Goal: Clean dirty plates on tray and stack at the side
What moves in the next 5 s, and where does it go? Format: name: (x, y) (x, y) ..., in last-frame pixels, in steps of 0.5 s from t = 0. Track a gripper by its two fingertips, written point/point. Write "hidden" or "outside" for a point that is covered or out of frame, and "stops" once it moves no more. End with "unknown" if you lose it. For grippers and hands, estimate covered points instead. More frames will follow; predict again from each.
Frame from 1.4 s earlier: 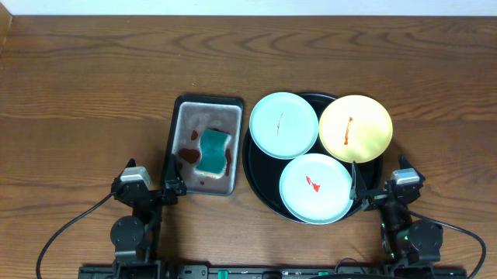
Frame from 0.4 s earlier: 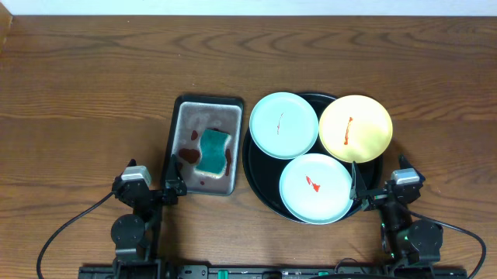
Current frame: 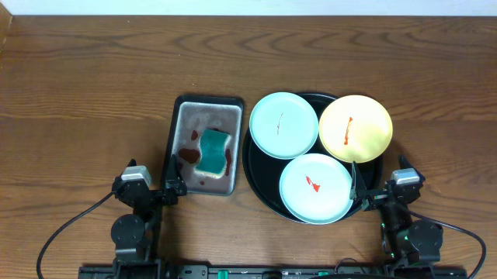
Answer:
robot's left gripper: (140, 160)/(177, 160) (140, 160)/(177, 160) (142, 170)/(177, 167) (141, 169)/(178, 161) (146, 140)/(182, 133) (197, 139)/(223, 139) (210, 154)/(227, 155) (215, 147)/(217, 147) (207, 147)/(221, 146) (206, 148)/(223, 146) (210, 151)/(216, 150)
robot's right gripper: (355, 162)/(397, 156) (355, 162)/(397, 156) (354, 164)/(395, 159) (351, 160)/(390, 159) (343, 159)/(380, 158) stops

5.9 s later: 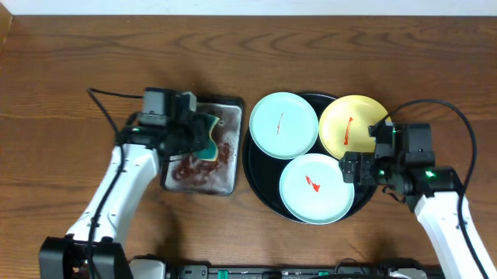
green and yellow sponge: (205, 138) (205, 133) (207, 132) (203, 123) (200, 114) (199, 114) (205, 129) (210, 143) (214, 151) (234, 156) (276, 161)
robot's left gripper: (208, 134)/(210, 134) (203, 130)/(205, 130) (205, 127)/(206, 127) (202, 111)/(203, 111) (203, 110)/(205, 110) (199, 110)/(201, 111) (215, 143)/(216, 143) (217, 145)/(219, 145) (218, 148)/(220, 148) (236, 152)/(238, 152) (313, 169)/(315, 170)
robot's right gripper: (341, 163)/(377, 164) (334, 173)/(363, 173) (332, 179)/(353, 179) (334, 177)/(350, 177) (334, 176)/(350, 176) (334, 176)/(350, 176) (341, 179)/(342, 179) stops

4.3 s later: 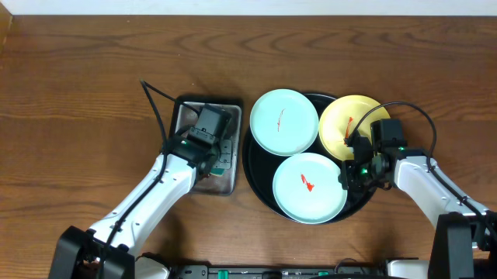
green and yellow sponge: (217, 153) (259, 159) (302, 165) (303, 166) (309, 168) (289, 163) (248, 145) (221, 147) (216, 151) (215, 154) (214, 157)
mint plate with thin streak: (284, 122) (285, 122) (286, 121) (292, 116) stops
yellow plate: (356, 129) (356, 129) (356, 129) (360, 136) stops
robot's left gripper: (221, 150)/(223, 150) (290, 155)/(292, 155) (318, 184)/(320, 184) (301, 172)/(303, 172) (316, 184)/(319, 184) (292, 174)/(294, 174) (252, 146)/(254, 146) (220, 142)/(222, 142) (207, 152)/(229, 151) (218, 163)/(220, 163) (207, 146)/(230, 145)

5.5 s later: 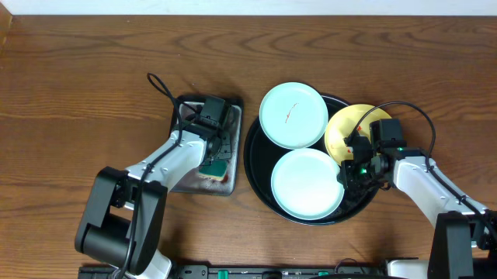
mint plate with red blot: (308, 184) (308, 184) (307, 182) (314, 172) (314, 159) (303, 147) (309, 139) (355, 124) (424, 133) (438, 146) (421, 140)
robot's left gripper: (212, 148)/(226, 147) (207, 143)/(229, 143) (197, 152)/(226, 151) stops
robot's right gripper: (339, 178)/(342, 178) (339, 178)/(342, 178) (335, 178)/(335, 178) (354, 160)/(354, 160) (346, 144)/(346, 144) (322, 136)/(322, 136) (325, 133)/(325, 133) (387, 129)/(387, 129) (465, 165)/(465, 165) (461, 183)/(461, 183) (431, 159)/(438, 170)

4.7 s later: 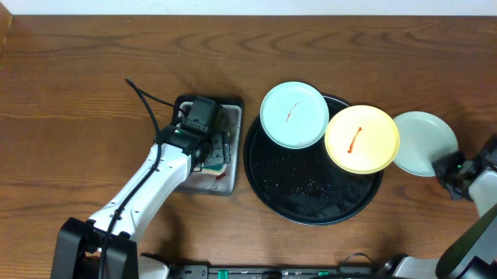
mint plate with red blot: (423, 143) (418, 138) (415, 134) stops
yellow plate: (362, 139) (362, 139) (362, 139) (362, 139) (362, 139) (362, 139) (350, 146) (331, 158) (312, 169) stops
robot's left gripper: (197, 152)/(227, 150) (197, 152)/(227, 150) (197, 152)/(227, 150) (197, 152)/(227, 150) (197, 152)/(227, 150) (197, 152)/(227, 150) (197, 152)/(227, 150) (198, 149)/(228, 148) (202, 141)/(230, 140) (207, 151)/(227, 150) (208, 150)/(226, 149)
robot's right gripper: (441, 171)/(441, 171) (428, 139)/(439, 153) (386, 131)/(405, 138) (395, 135)/(406, 139) (397, 138)/(400, 139) (396, 140)/(398, 141) (395, 140)/(395, 140) (376, 147)/(376, 147) (345, 165)/(345, 165) stops

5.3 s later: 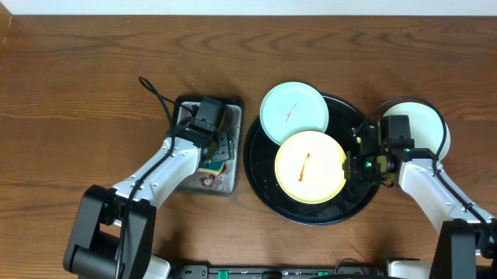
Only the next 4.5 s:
green and yellow sponge: (212, 153) (212, 152) (213, 153) (210, 142) (204, 131) (203, 131) (202, 133) (202, 136) (209, 147) (215, 157)
robot's left gripper: (205, 148)/(230, 146) (211, 149)/(224, 148) (217, 151)/(218, 151) (212, 136)/(213, 136) (203, 130)/(204, 130) (200, 129)/(201, 129) (197, 132)/(198, 132) (198, 132)/(198, 132) (198, 132)/(198, 131) (216, 152)/(217, 152)
robot's right gripper: (344, 167)/(344, 167) (344, 167)/(344, 167) (344, 167)/(344, 167) (346, 167)/(346, 167) (346, 167)/(346, 167) (347, 167)/(347, 167) (347, 167)/(347, 167) (347, 167)/(347, 167) (347, 167)/(347, 167) (349, 177)/(349, 177)

